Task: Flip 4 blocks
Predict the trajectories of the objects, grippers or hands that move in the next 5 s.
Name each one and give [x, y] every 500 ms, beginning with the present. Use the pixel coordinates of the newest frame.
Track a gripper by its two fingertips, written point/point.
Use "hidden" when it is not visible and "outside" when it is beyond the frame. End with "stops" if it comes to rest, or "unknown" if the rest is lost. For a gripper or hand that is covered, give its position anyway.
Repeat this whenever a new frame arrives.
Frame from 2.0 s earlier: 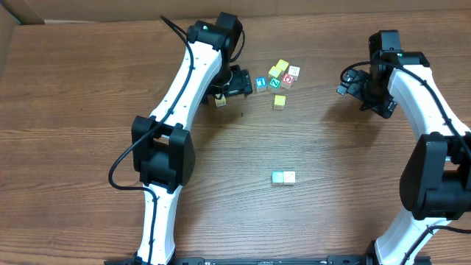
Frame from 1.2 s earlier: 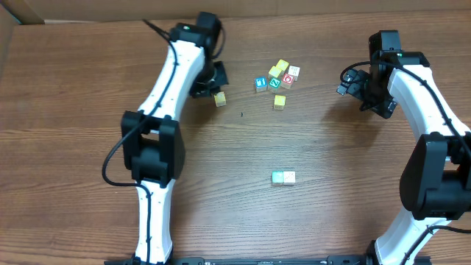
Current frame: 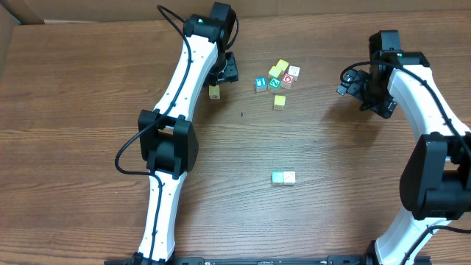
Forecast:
yellow wooden block: [214, 92] [214, 92] [216, 95] [221, 101] [226, 111] [235, 129] [243, 147] [248, 165] [250, 174] [253, 177] [253, 178]
robot's left gripper: [209, 84]/[229, 80] [210, 93]/[222, 92] [211, 91]/[218, 91] [213, 95]/[219, 94] [238, 110]/[244, 110] [268, 127]/[275, 128] [248, 156]/[254, 156] [243, 161]/[249, 161] [249, 173]/[254, 173] [249, 174]/[260, 175] [239, 161]/[248, 160]

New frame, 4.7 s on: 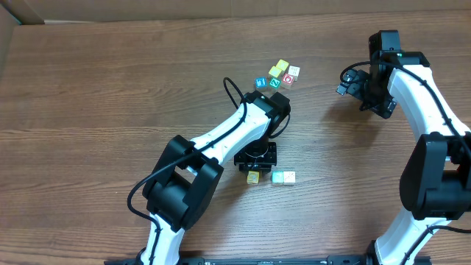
yellow wooden block: [253, 178] [253, 178] [253, 178] [254, 178] [260, 179] [265, 179] stops
robot's left gripper: [250, 175]/[261, 175] [230, 153]/[230, 153] [230, 173]/[230, 173] [244, 178]/[244, 178] [252, 178]/[253, 178] [257, 179]/[257, 179] [244, 164]/[248, 164] [257, 99]/[282, 98] [273, 98]/[293, 98] [275, 97]/[292, 99] [274, 97]/[288, 98]

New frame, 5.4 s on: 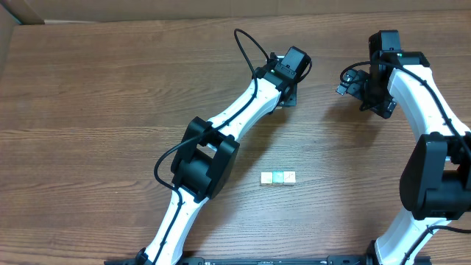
yellow wooden block: [280, 102] hidden hidden [255, 109] [248, 122] [238, 144] [234, 173] [246, 180] [249, 186] stops
robot's left gripper: [271, 95]/[282, 95] [272, 99]/[282, 99] [269, 104]/[276, 104] [254, 109]/[261, 110] [245, 118]/[252, 119] [246, 129]/[252, 130] [230, 173]/[238, 173] [242, 176]/[247, 176] [235, 177]/[253, 176] [237, 184]/[237, 184] [239, 196]/[240, 196]

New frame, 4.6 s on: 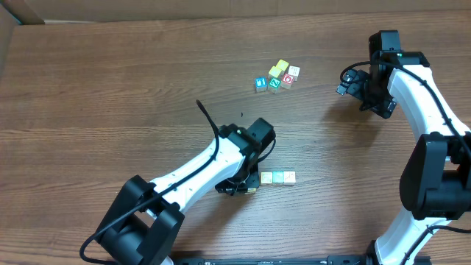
robot's left gripper: [237, 189]/[237, 189] [241, 196]/[241, 196] [243, 192]/[244, 192] [241, 190]/[241, 190] [251, 203]/[252, 203] [248, 192]/[248, 192] [248, 190]/[248, 190] [241, 186]/[241, 186] [249, 192]/[249, 192] [252, 188]/[252, 188] [257, 188]/[257, 188]

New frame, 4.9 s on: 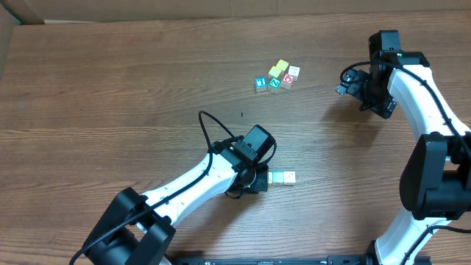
robot's left gripper: [256, 187]/[256, 187] [244, 181]/[244, 181] [241, 182]/[241, 182] [245, 185]/[245, 185] [241, 182]/[241, 182] [193, 168]/[198, 166] [170, 172]/[201, 156] [151, 162]/[180, 142] [155, 163]/[168, 155] [211, 168]/[211, 168] [221, 169]/[221, 169]
robot's right gripper: [343, 93]/[374, 109] [343, 93]/[374, 109] [343, 93]/[374, 109] [343, 93]/[374, 109] [343, 93]/[374, 109] [343, 93]/[374, 109] [343, 93]/[374, 109] [335, 93]/[365, 110] [359, 118]/[359, 118] [362, 150]/[362, 150] [336, 174]/[336, 174]

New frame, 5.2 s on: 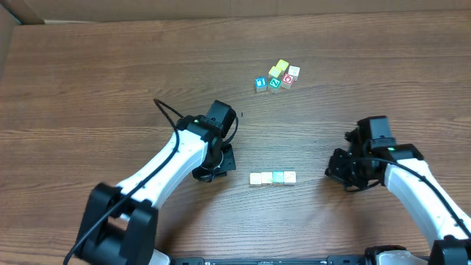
robot's left gripper: [220, 173]/[220, 173] [219, 182]/[219, 182] [222, 176]/[223, 176] [230, 177]/[230, 177] [236, 181]/[237, 181] [243, 182]/[243, 182] [245, 179]/[245, 179] [243, 182]/[243, 182] [243, 182]/[243, 182] [242, 181]/[242, 181] [230, 182]/[231, 182]
robot's right gripper: [326, 173]/[326, 173] [318, 181]/[318, 181] [316, 179]/[316, 179] [312, 179]/[312, 179] [307, 179]/[307, 179] [301, 178]/[301, 178] [301, 178]/[301, 178] [298, 179]/[298, 179] [297, 178]/[297, 178] stops

